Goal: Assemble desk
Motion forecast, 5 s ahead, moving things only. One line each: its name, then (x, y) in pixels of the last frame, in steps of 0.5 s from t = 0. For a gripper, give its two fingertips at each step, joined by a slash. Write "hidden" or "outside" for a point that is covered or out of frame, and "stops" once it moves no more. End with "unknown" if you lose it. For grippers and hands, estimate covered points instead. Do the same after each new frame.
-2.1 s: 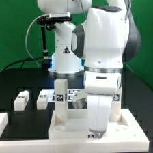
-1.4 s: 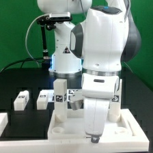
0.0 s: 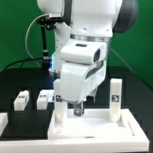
gripper: (80, 113)/(88, 103) (65, 106)/(85, 97) (28, 98)/(55, 93) (17, 93)/(41, 91) (18, 91)/(39, 92) (17, 94)/(30, 96) (19, 89)/(31, 90) (21, 88)/(32, 91) (30, 91)/(42, 94) (35, 98)/(47, 101) (37, 100)/(49, 104)

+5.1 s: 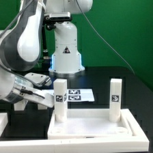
white desk leg: (44, 100) (48, 100) (54, 99) (54, 98) (54, 98) (54, 98) (54, 98) (55, 98) (59, 92) (69, 67) (75, 65)
gripper: (37, 100)/(50, 104) (38, 100)/(50, 104) (43, 102)/(45, 102) (43, 100)/(43, 100) (44, 93)/(48, 94) (46, 94)/(59, 98) (46, 97)/(59, 100) (49, 98)/(55, 99) (49, 95)/(54, 97) (59, 67)/(65, 69) (68, 69)/(73, 70)

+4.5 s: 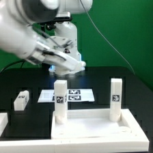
white desk leg: (69, 67) (75, 65) (78, 63) (83, 64) (109, 61) (122, 68) (120, 76) (125, 83) (125, 93) (128, 101) (128, 105)
gripper: (59, 67)/(65, 69) (68, 69)/(73, 70) (71, 56)/(79, 57) (77, 58)/(85, 59) (116, 54)/(125, 54) (120, 57)/(129, 57) (116, 64)/(127, 67) (124, 75)/(136, 76) (123, 84)/(135, 87) (125, 91)/(137, 94) (125, 95)/(137, 98)

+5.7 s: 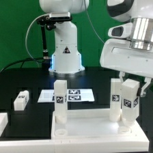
white desk leg: (130, 102) (128, 103) (125, 104) (125, 106) (128, 106) (126, 107) (126, 108) (129, 107) (128, 108) (125, 108) (125, 108)
gripper: (128, 92)/(139, 95) (129, 94)/(140, 97) (124, 94)/(135, 97) (123, 96)/(134, 99) (126, 96)/(137, 99) (122, 97)/(133, 100) (124, 100)/(136, 104) (133, 98)/(144, 101) (128, 98)/(144, 102) (124, 97)/(149, 103) (124, 94)/(149, 100)

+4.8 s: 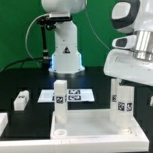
white desk leg: (125, 108) (126, 109) (126, 109) (126, 109) (126, 109) (127, 109) (127, 109) (127, 111) (126, 111) (126, 111) (125, 111)
gripper: (124, 97)/(149, 104) (116, 87)/(142, 91) (103, 88)/(128, 92) (118, 94)/(143, 97) (125, 97)/(144, 101) (134, 99)/(135, 99) (136, 96)/(136, 96) (122, 91)/(141, 94) (117, 95)/(139, 98) (121, 96)/(134, 99) (122, 96)/(126, 99)

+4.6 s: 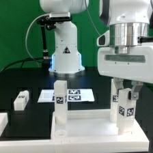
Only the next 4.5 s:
gripper: (122, 96)/(133, 99) (123, 96)/(125, 99) (127, 96)/(131, 99) (119, 98)/(141, 101) (117, 100)/(142, 101) (122, 101)/(134, 102) (122, 99)/(127, 103) (122, 100)/(126, 103) (113, 100)/(138, 105) (117, 101)/(140, 102)

